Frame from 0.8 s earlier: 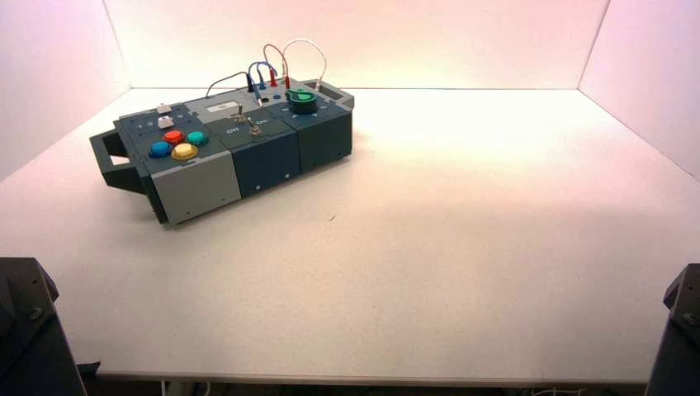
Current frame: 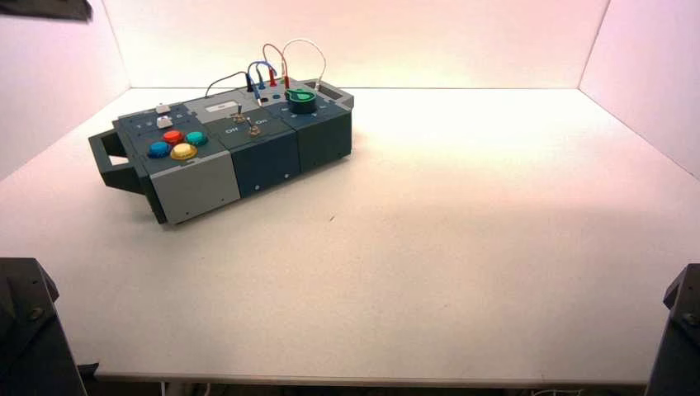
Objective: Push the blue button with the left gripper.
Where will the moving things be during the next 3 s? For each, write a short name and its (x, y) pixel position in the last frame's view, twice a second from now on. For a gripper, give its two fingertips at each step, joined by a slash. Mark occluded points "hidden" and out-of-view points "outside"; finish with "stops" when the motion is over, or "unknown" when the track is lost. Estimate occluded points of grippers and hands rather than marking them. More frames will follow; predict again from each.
robot's left gripper: outside (128, 82)/(128, 82) (147, 108)/(147, 108) (147, 130)/(147, 130) (155, 135)/(155, 135) (154, 143)/(154, 143) (150, 149)/(150, 149)

